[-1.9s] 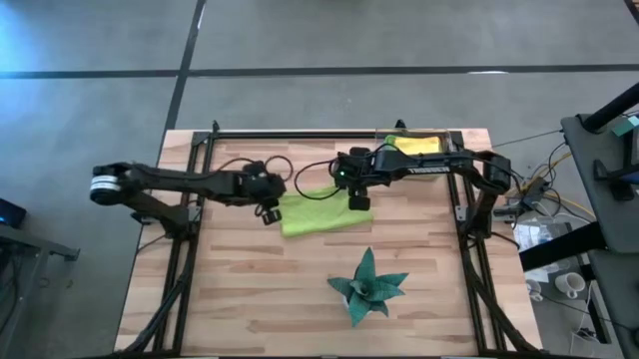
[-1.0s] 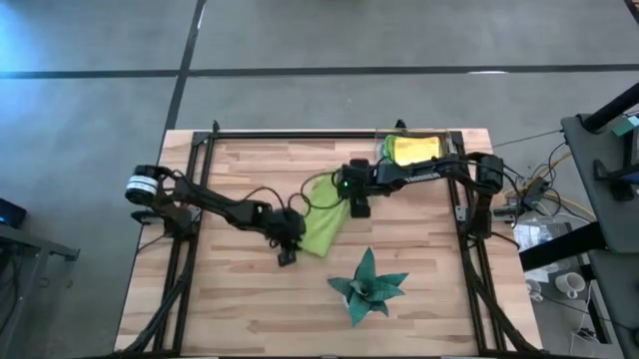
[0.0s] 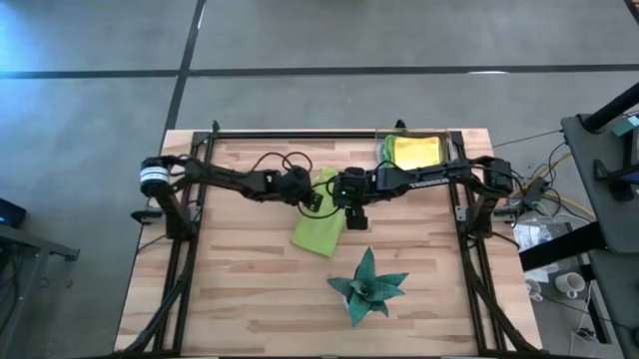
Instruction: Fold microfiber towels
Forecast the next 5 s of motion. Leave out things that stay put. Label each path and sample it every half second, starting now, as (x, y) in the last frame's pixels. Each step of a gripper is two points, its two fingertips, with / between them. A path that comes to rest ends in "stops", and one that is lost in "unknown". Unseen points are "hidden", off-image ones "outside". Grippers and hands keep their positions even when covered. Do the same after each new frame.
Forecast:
robot's left gripper: (309, 194)/(315, 196) (317, 190)/(323, 193) (313, 186)/(319, 189) (314, 189)/(320, 191) (315, 188)/(321, 190) (318, 187)/(321, 188) (319, 187)/(320, 188) (318, 188)/(321, 190) (317, 187)/(317, 187) (310, 188)/(310, 188) (306, 183)/(306, 183)

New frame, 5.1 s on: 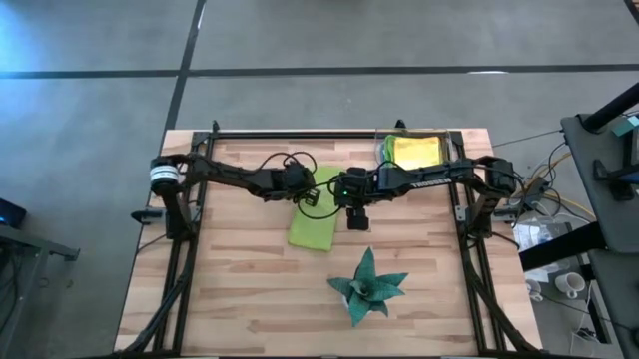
lime green microfiber towel: (318, 208) (317, 208) (309, 206) (305, 209) (307, 210) (307, 210) (306, 209) (306, 209) (306, 209) (301, 214) (296, 224)
robot's left gripper: (303, 185)/(303, 185) (302, 187)/(302, 187) (292, 188)/(292, 188) (279, 186)/(285, 190) (290, 190)/(296, 195) (281, 185)/(287, 190) (294, 217)/(296, 226) (293, 236)/(292, 252) (290, 240)/(290, 254) (291, 250)/(291, 251) (295, 267)/(295, 267)
robot's right gripper: (346, 209)/(346, 197) (338, 202)/(339, 191) (327, 210)/(328, 200) (320, 228)/(320, 219) (319, 219)/(319, 208) (322, 240)/(320, 230) (320, 246)/(317, 234) (327, 252)/(322, 235) (326, 253)/(322, 239) (326, 244)/(325, 244) (331, 251)/(330, 251)

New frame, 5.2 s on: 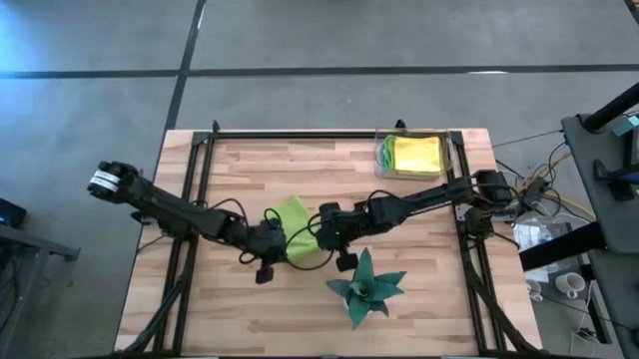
lime green microfiber towel: (294, 229) (290, 221) (287, 213) (284, 207) (273, 198) (263, 190) (254, 183) (252, 180) (251, 178) (249, 179) (277, 194)
robot's left gripper: (289, 262)/(289, 262) (275, 234)/(275, 234) (273, 218)/(273, 219) (271, 209)/(271, 209) (262, 200)/(262, 200) (254, 188)/(254, 188) (239, 177)/(239, 177) (225, 167)/(231, 170) (229, 155)/(242, 160) (237, 167)/(249, 172) (244, 177)/(254, 184)
robot's right gripper: (323, 245)/(323, 245) (302, 215)/(302, 214) (298, 202)/(298, 202) (295, 192)/(295, 192) (286, 181)/(286, 181) (275, 172)/(275, 171) (263, 167)/(263, 166) (259, 163)/(262, 153) (263, 177)/(267, 165) (255, 197)/(259, 187) (299, 212)/(301, 201)

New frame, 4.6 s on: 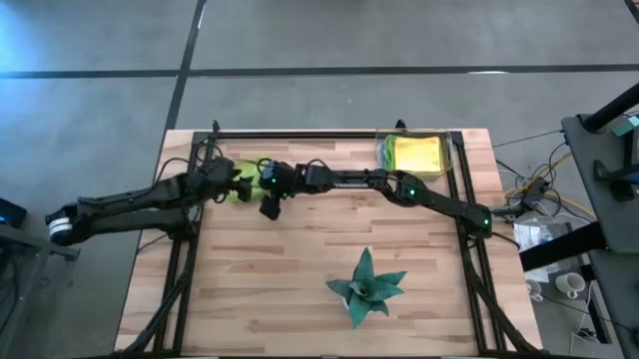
lime green microfiber towel: (249, 179) (285, 197) (280, 196) (276, 196) (277, 195) (279, 192) (276, 183) (272, 175) (273, 177) (280, 184) (278, 207)
robot's left gripper: (241, 171)/(252, 177) (245, 179)/(254, 186) (246, 187)/(255, 196) (246, 189)/(256, 196) (253, 192)/(257, 195) (261, 186)/(261, 186) (259, 166)/(259, 166) (263, 158)/(266, 162) (248, 152)/(259, 165) (253, 169)/(262, 183) (259, 185)/(264, 201)
robot's right gripper: (260, 197)/(264, 187) (311, 217)/(313, 206) (299, 195)/(304, 185) (273, 177)/(279, 167) (272, 176)/(278, 166) (274, 182)/(280, 172) (284, 179)/(288, 167) (282, 202)/(283, 189) (284, 176)/(289, 165) (295, 193)/(299, 182) (288, 212)/(291, 200)

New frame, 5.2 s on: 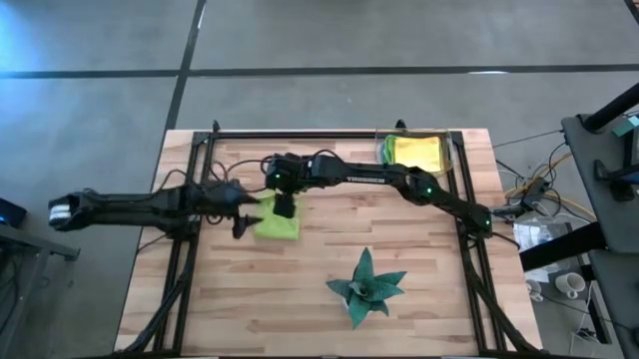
lime green microfiber towel: (278, 216) (282, 217) (292, 216) (303, 216) (307, 215) (310, 211) (333, 185) (370, 147) (394, 140) (411, 150) (416, 152)
robot's left gripper: (261, 202)/(264, 217) (260, 222)/(262, 238) (261, 218)/(264, 234) (267, 210)/(271, 226) stops
robot's right gripper: (277, 196)/(280, 183) (295, 206)/(298, 194) (311, 204)/(316, 192) (310, 202)/(318, 188) (316, 210)/(323, 200) (316, 209)/(317, 208) (337, 177)/(337, 177) (372, 137)/(372, 137) (412, 142)/(412, 142) (426, 151)/(426, 151) (430, 155)/(435, 153)

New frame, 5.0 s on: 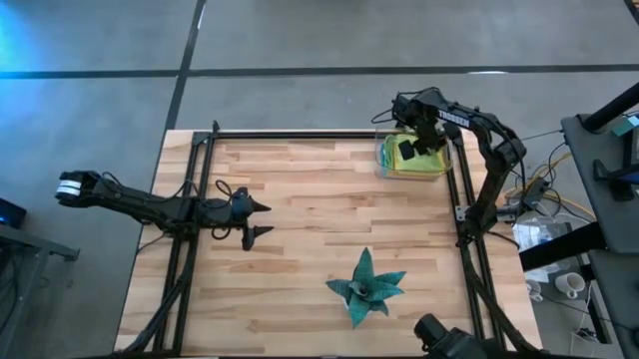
robot's left gripper: (271, 210)/(274, 227) (271, 210)/(274, 227) (271, 210)/(274, 227) (271, 210)/(274, 227) (271, 210)/(274, 227) (271, 210)/(274, 226) (271, 209)/(274, 226) (271, 208)/(275, 225) (274, 194)/(279, 211) (258, 169)/(264, 186) (243, 178)/(246, 196)
robot's right gripper: (430, 155)/(435, 153) (428, 141)/(432, 140) (434, 142)/(434, 142) (434, 144)/(434, 144) (439, 155)/(439, 155) (437, 170)/(437, 170) (422, 159)/(422, 159) (397, 170)/(397, 170) (403, 137)/(403, 137) (385, 175)/(385, 175) (403, 216)/(403, 216)

